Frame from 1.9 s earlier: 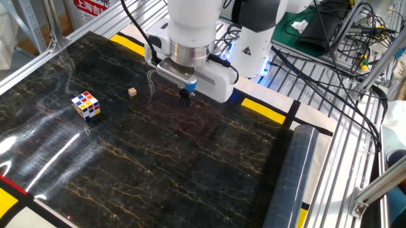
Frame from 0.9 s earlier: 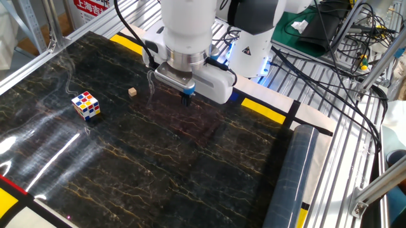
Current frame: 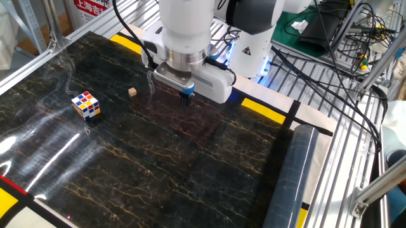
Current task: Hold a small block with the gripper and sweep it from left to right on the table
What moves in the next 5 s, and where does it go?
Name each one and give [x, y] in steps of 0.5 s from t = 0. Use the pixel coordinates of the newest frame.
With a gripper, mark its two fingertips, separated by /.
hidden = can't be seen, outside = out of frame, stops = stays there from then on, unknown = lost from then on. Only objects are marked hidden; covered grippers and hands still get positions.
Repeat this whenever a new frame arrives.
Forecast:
gripper: [186, 104]/[186, 104] [184, 105]/[184, 105] [181, 107]/[181, 107] [177, 110]/[177, 110] [168, 116]/[168, 116] [162, 114]/[162, 114] [156, 110]/[156, 110] [156, 109]/[156, 109] [156, 109]/[156, 109] [155, 110]/[155, 110] [155, 113]/[155, 113]

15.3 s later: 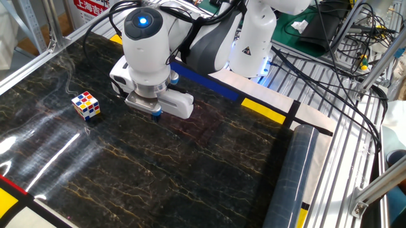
gripper: [156, 119]/[156, 119] [151, 116]/[151, 116] [146, 111]/[146, 111] [141, 110]/[141, 110] [141, 110]/[141, 110] [140, 110]/[140, 110] [130, 102]/[130, 102] [122, 94]/[122, 94] [122, 93]/[122, 93] [121, 89]/[121, 89] [121, 86]/[121, 86]

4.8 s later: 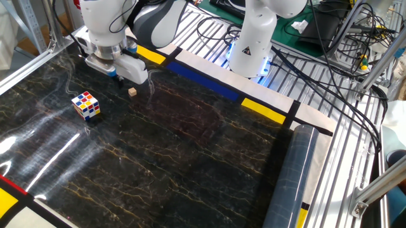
gripper: [120, 87]/[120, 87] [123, 86]/[123, 86] [122, 86]/[122, 86] [121, 85]/[121, 85] [117, 82]/[117, 82] [118, 82]/[118, 82] [125, 85]/[125, 85] [127, 84]/[127, 84] stops

